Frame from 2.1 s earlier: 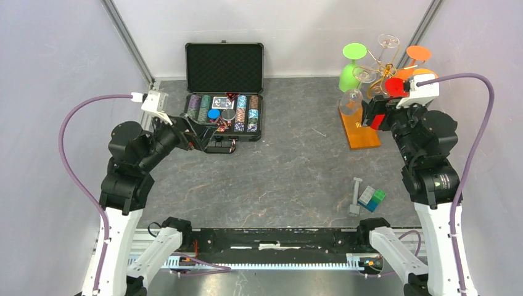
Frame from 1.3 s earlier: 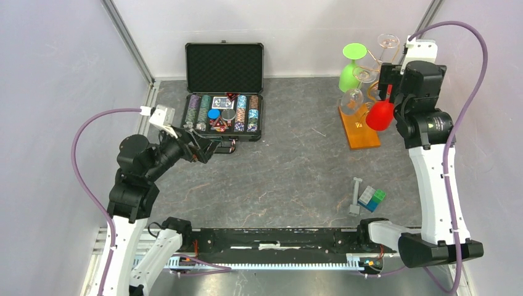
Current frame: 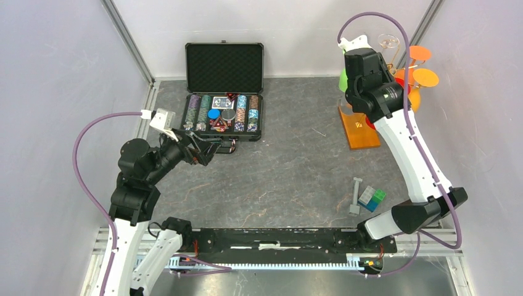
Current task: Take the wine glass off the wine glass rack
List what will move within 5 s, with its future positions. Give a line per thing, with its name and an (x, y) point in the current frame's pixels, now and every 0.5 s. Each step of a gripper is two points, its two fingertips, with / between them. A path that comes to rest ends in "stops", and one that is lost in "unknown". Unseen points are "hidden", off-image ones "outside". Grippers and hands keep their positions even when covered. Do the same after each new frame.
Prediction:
red wine glass: (385, 106) (386, 107) (387, 107) (388, 108) (387, 106) (387, 103) (386, 100) (388, 106) (390, 112) (357, 120) (308, 127)
robot's left gripper: (201, 132)/(221, 138) (202, 133)/(221, 139) (201, 134)/(221, 141) (200, 134)/(220, 141) (200, 134)/(220, 141) (200, 134)/(220, 141) (199, 134)/(220, 141) (199, 134)/(220, 141) (199, 134)/(220, 140) (211, 133)/(228, 140) (239, 133)/(246, 135)
robot's right gripper: (385, 82)/(394, 79) (379, 83)/(390, 78) (384, 84)/(392, 80) (392, 86)/(394, 85) (394, 87)/(394, 87) (383, 84)/(383, 84) (390, 77)/(390, 77) (401, 77)/(401, 77) (411, 101)/(411, 101) (399, 103)/(399, 103) (339, 113)/(339, 113)

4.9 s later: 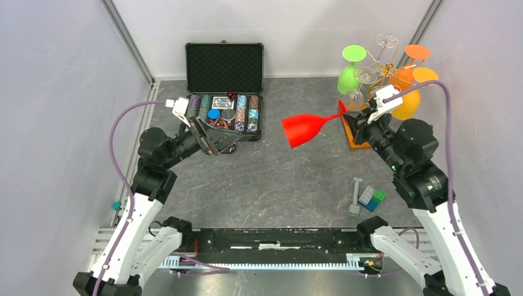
red wine glass: (311, 128) (291, 127) (287, 129) (279, 136) (255, 138) (231, 140) (208, 148) (193, 154) stops
robot's left gripper: (233, 131)/(241, 133) (260, 142)/(266, 143) (256, 137)/(262, 137) (262, 135)/(266, 134) (262, 134)/(262, 134) (234, 139)/(234, 139) (194, 156)/(194, 156) (195, 155)/(195, 155) (182, 141)/(200, 142) (185, 124)/(210, 125) (206, 131)/(226, 136)
robot's right gripper: (345, 111)/(345, 111) (324, 112)/(324, 112) (320, 115)/(320, 115) (308, 120)/(308, 120) (305, 120)/(305, 120) (296, 129)/(314, 117) (296, 129)/(315, 117) (299, 132)/(317, 119) (303, 125)/(323, 111) (343, 84)/(367, 75) (351, 88)/(369, 75)

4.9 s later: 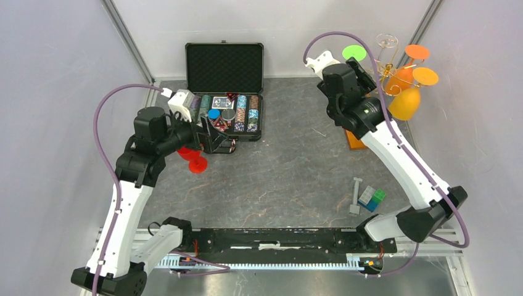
robot's right gripper: (351, 90)/(369, 76) (349, 79)/(360, 71) (356, 76)/(362, 72) (358, 74)/(363, 70) (356, 78)/(361, 74) (359, 78)/(366, 72) (362, 76)/(366, 72) (361, 78)/(364, 76) (361, 77)/(361, 77) (363, 76)/(363, 76) (364, 73)/(364, 73)

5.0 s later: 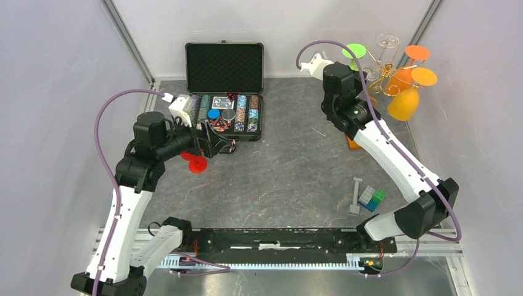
clear wine glass: (355, 93) hidden hidden hidden hidden (319, 109) (286, 132) (253, 154) (242, 161) (240, 161) (237, 154)
robot's left gripper: (209, 135)/(228, 140) (209, 135)/(228, 141) (209, 136)/(228, 141) (209, 137)/(228, 142) (210, 134)/(228, 138) (214, 132)/(231, 137) (229, 131)/(241, 137) (246, 139)/(254, 146) (249, 147)/(254, 152) (252, 153)/(252, 153) (247, 137)/(247, 137)
robot's right gripper: (365, 73)/(365, 73) (360, 73)/(360, 73) (362, 64)/(362, 64) (375, 67)/(375, 67) (379, 76)/(379, 76) (353, 95)/(353, 95) (308, 114)/(308, 114) (267, 136)/(267, 136) (255, 141)/(255, 141) (253, 140)/(253, 140) (249, 149)/(261, 124)

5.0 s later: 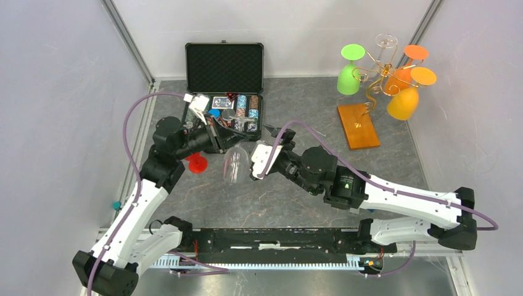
clear wine glass: (237, 154) (219, 129) (216, 133) (216, 133) (214, 133) (221, 124) (233, 122) (235, 145) (236, 162) (243, 164) (249, 162)
robot's left gripper: (246, 135)/(246, 135) (215, 106)/(215, 106) (206, 112)/(206, 112) (206, 113)/(206, 113) (206, 115)/(206, 115) (211, 123)/(203, 113) (191, 124)/(205, 123) (161, 132)/(186, 129) (148, 144)/(175, 140) (197, 154)/(217, 154) (216, 156)/(233, 156)
robot's right gripper: (249, 149)/(262, 125) (251, 164)/(266, 140) (240, 156)/(256, 135) (232, 145)/(242, 134) (236, 135)/(236, 135) (237, 126)/(237, 126) (255, 121)/(255, 121) (252, 151)/(252, 151) (247, 152)/(247, 152) (255, 154)/(255, 154) (258, 153)/(260, 151)

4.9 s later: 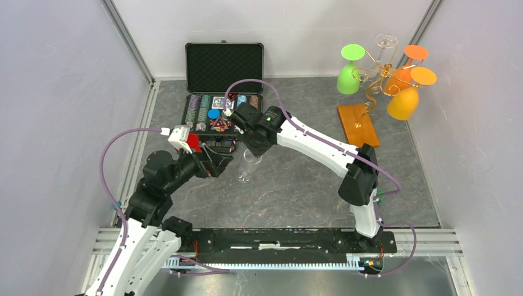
clear wine glass: (249, 162) (245, 160) (243, 159) (241, 157) (240, 155) (239, 153) (232, 153) (226, 153) (219, 154) stops
robot's left gripper: (215, 155)/(232, 156) (220, 155)/(236, 154) (224, 153)/(237, 151) (229, 147)/(240, 147) (231, 150)/(234, 150) (227, 145)/(227, 145) (214, 137)/(214, 137) (210, 144)/(210, 144) (205, 139)/(215, 139) (206, 125)/(227, 127) (224, 129)/(245, 134)
robot's right gripper: (258, 153)/(260, 152) (250, 151)/(254, 148) (252, 145)/(260, 140) (273, 147)/(283, 140) (284, 146)/(295, 139) (293, 146)/(305, 140) (300, 148)/(313, 140) (298, 149)/(312, 142) (297, 145)/(314, 136) (298, 95)/(327, 85) (331, 71)/(349, 61)

